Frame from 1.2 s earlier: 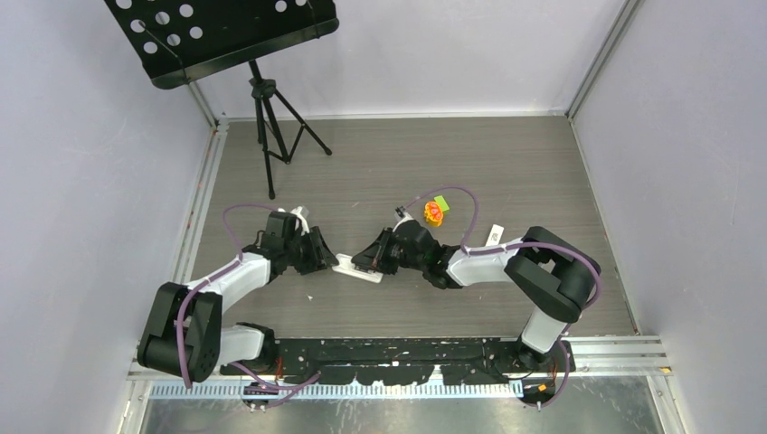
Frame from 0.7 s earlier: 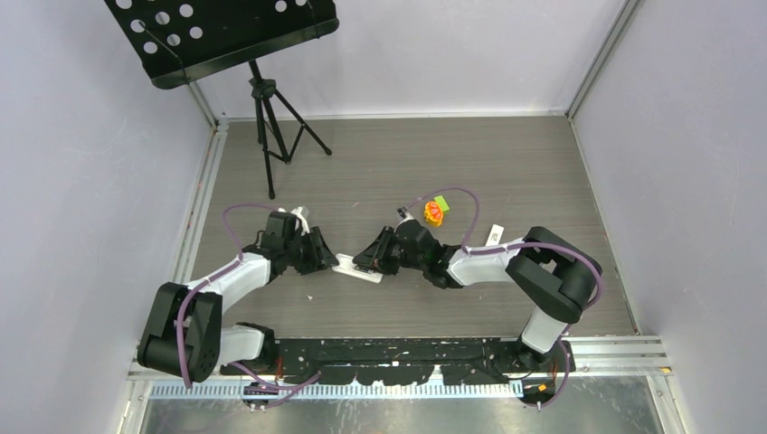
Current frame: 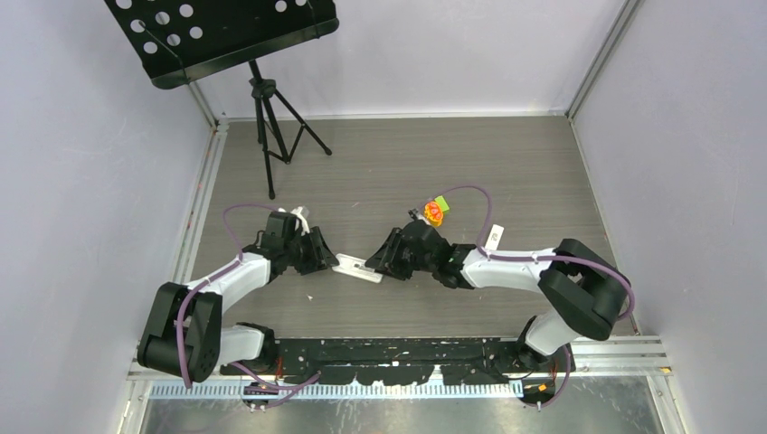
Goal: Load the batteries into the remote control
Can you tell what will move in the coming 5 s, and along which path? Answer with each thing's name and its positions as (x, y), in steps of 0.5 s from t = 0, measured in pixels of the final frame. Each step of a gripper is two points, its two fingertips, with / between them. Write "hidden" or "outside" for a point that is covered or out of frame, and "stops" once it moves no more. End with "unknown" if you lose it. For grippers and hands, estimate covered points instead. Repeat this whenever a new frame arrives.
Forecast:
white remote control: (357, 267) (357, 267) (357, 267) (357, 267) (357, 267) (356, 267) hidden (454, 258) stops
robot's left gripper: (327, 265)/(337, 261) (326, 264)/(337, 260) (327, 264)/(338, 260) (315, 257)/(333, 250) (280, 251)/(311, 237) (278, 247)/(309, 235) (284, 247)/(315, 236) (288, 248)/(319, 237) (284, 246)/(315, 236) (256, 247)/(291, 237) (222, 257)/(259, 247)
robot's right gripper: (367, 264)/(376, 269) (377, 266)/(380, 268) (372, 267)/(372, 267) (371, 263)/(379, 264) (362, 276)/(381, 262) (358, 273)/(369, 261) (406, 256)/(424, 252) (452, 257)/(470, 263) (445, 254)/(469, 262) (497, 216)/(525, 231) (589, 216)/(619, 237)

